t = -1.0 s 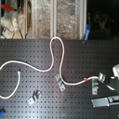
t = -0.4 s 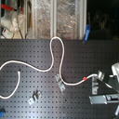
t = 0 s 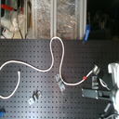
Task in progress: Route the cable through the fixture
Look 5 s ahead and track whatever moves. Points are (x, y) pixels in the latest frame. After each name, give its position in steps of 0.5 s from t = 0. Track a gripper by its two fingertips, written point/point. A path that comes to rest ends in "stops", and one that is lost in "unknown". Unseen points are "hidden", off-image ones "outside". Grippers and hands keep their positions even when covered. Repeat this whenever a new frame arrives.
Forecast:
robot's right gripper: (105, 85)/(105, 84) (96, 82)/(96, 81) (88, 79)/(88, 78) (84, 80)/(85, 79) (83, 82)/(84, 81) (87, 83)/(88, 82) (87, 81)/(87, 80) (90, 81)/(91, 80) (89, 79)/(90, 78) (90, 78)/(90, 77) (89, 77)/(90, 76)

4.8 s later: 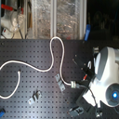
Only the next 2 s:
robot's right gripper: (89, 78)/(90, 77) (88, 77)/(89, 76) (87, 76)/(88, 75) (83, 77)/(84, 76) (83, 79)/(84, 78)

